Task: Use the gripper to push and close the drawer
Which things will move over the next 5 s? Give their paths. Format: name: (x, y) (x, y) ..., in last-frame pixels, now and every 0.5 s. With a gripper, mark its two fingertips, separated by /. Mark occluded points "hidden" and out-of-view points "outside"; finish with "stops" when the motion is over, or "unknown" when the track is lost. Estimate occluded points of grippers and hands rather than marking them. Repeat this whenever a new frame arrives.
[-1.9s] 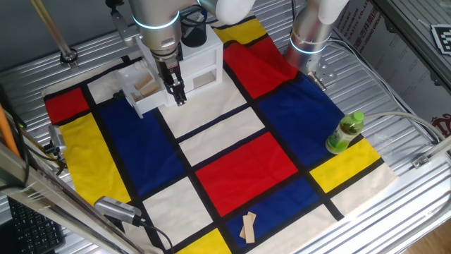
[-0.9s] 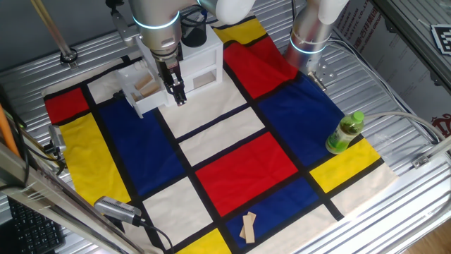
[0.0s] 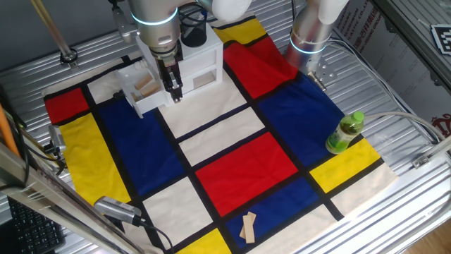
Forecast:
gripper: (177, 102)/(171, 88) (175, 96)/(174, 95) (174, 96)/(174, 95) (174, 96)/(174, 95) (174, 96)/(174, 95) (174, 96)/(174, 95) (174, 96)/(174, 96) (175, 95)/(175, 95) (175, 95)/(175, 95) (167, 96)/(167, 96) (148, 104)/(148, 104)

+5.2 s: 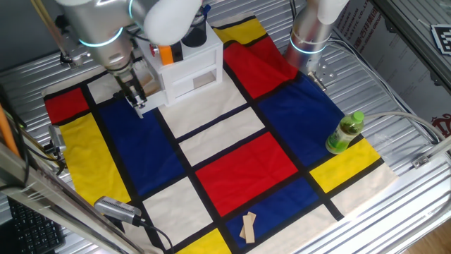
gripper: (143, 107)/(143, 107) (134, 112)/(134, 112) (135, 111)/(135, 111) (132, 113)/(132, 113) (128, 118)/(128, 118) (124, 122)/(124, 122) (121, 127)/(121, 127) stops

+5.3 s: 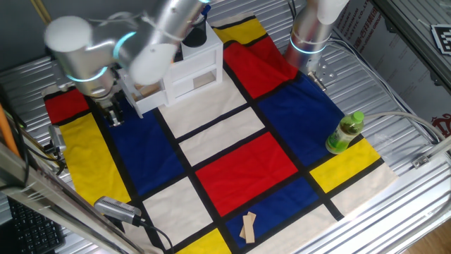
gripper: (120, 126)/(120, 126) (120, 125)/(120, 125) (122, 124)/(122, 124) (121, 126)/(121, 126) (120, 126)/(120, 126) (120, 125)/(120, 125) (114, 126)/(114, 126) (114, 126)/(114, 126) (111, 122)/(111, 122) stops

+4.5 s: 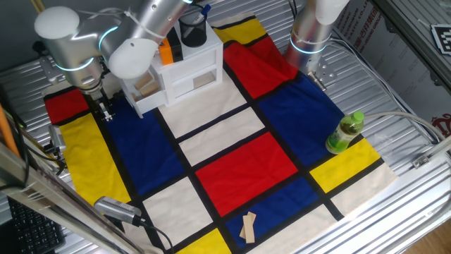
gripper: (111, 123)/(111, 123) (111, 123)/(111, 123) (111, 123)/(111, 123) (111, 123)/(111, 123) (111, 123)/(111, 123) (111, 122)/(111, 122) (111, 121)/(111, 121) (112, 120)/(112, 120) (112, 119)/(112, 119) (110, 114)/(110, 114) (109, 112)/(109, 112)

